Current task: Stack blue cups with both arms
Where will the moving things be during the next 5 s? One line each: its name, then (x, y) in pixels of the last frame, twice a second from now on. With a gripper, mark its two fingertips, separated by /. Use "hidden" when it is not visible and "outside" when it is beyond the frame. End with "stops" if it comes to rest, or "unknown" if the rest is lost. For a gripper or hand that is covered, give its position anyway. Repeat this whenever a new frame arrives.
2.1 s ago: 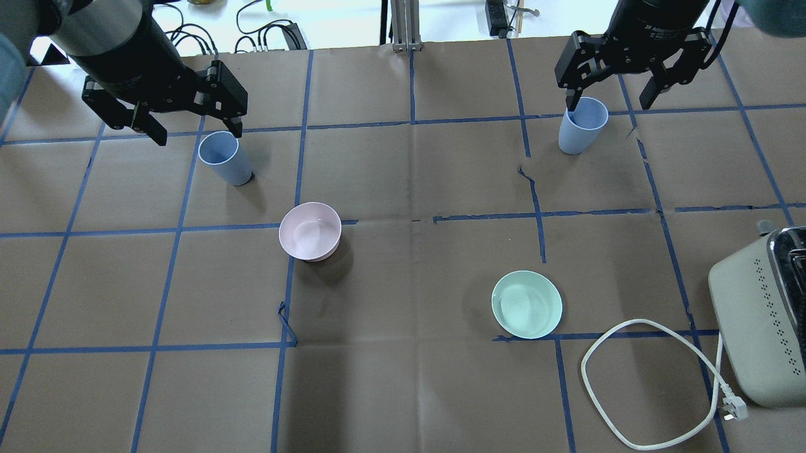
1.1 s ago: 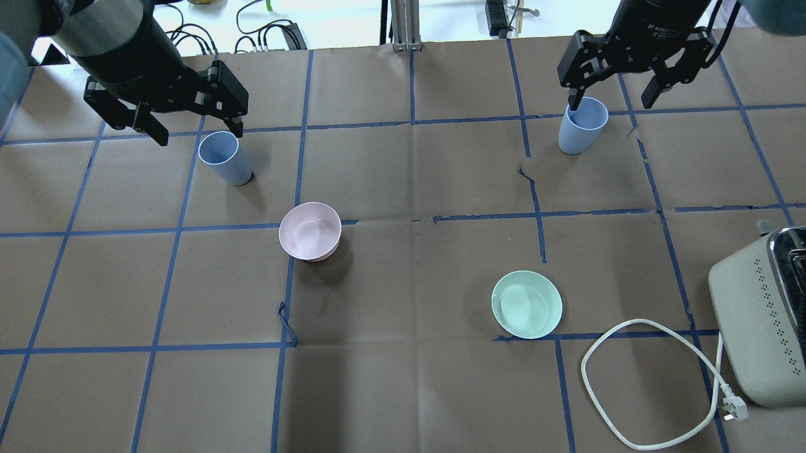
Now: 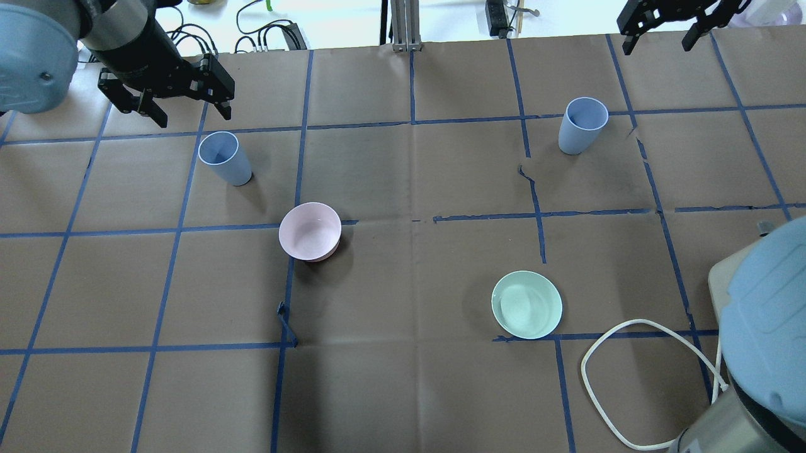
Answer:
blue cup: (225, 159) (225, 159) (225, 159) (225, 159) (225, 159) hidden hidden hidden (409, 152) stops
blue cup: (582, 125) (582, 125) (582, 125) (582, 125) (582, 125) (596, 109) (614, 89) (633, 69) (640, 70) (641, 70) (609, 67)
robot's left gripper: (167, 124)/(226, 116) (205, 124)/(253, 118) (216, 148)/(261, 144) (220, 157)/(262, 155) (241, 159)/(247, 159) (269, 142)/(271, 142) (371, 143)/(373, 143) (413, 151)/(415, 151) (412, 156)/(423, 158) (399, 144)/(439, 149) (364, 113)/(418, 118)
robot's right gripper: (629, 52)/(684, 48) (608, 98)/(656, 94) (601, 122)/(646, 120) (592, 121)/(636, 121) (593, 127)/(629, 127) (607, 125)/(610, 125) (616, 98)/(618, 98) (658, 61)/(660, 61) (674, 59)/(677, 59) stops

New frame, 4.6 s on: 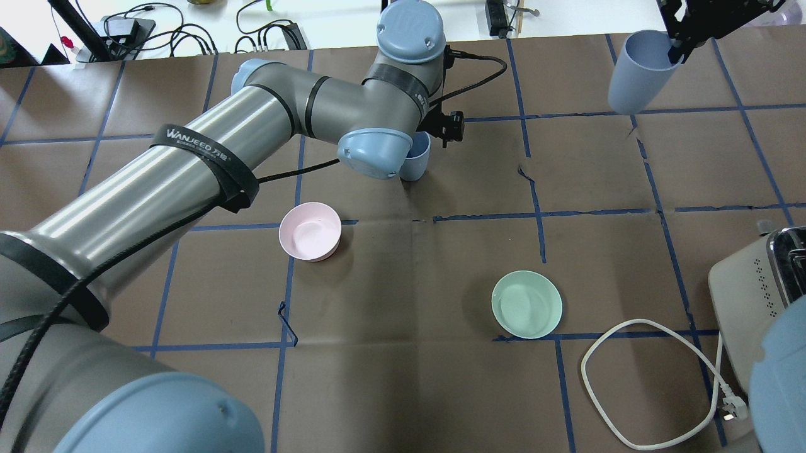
blue cup: (641, 70) (599, 66) (539, 64) (476, 82) (423, 102) (409, 115) (408, 127) (409, 135) stops
robot's left gripper: (397, 136)/(442, 142) (342, 110)/(399, 115) (234, 123)/(300, 124) (194, 127)/(262, 125) (177, 128)/(246, 121) (161, 129)/(230, 120) stops
robot's right gripper: (673, 60)/(676, 60) (661, 55)/(664, 55) (565, 56)/(567, 56) (458, 77)/(460, 77) (431, 97)/(434, 98) (431, 112)/(434, 112) (429, 121)/(432, 121) (424, 134)/(430, 135) (414, 110)/(450, 118) (470, 82)/(529, 90) (550, 111)/(618, 118)

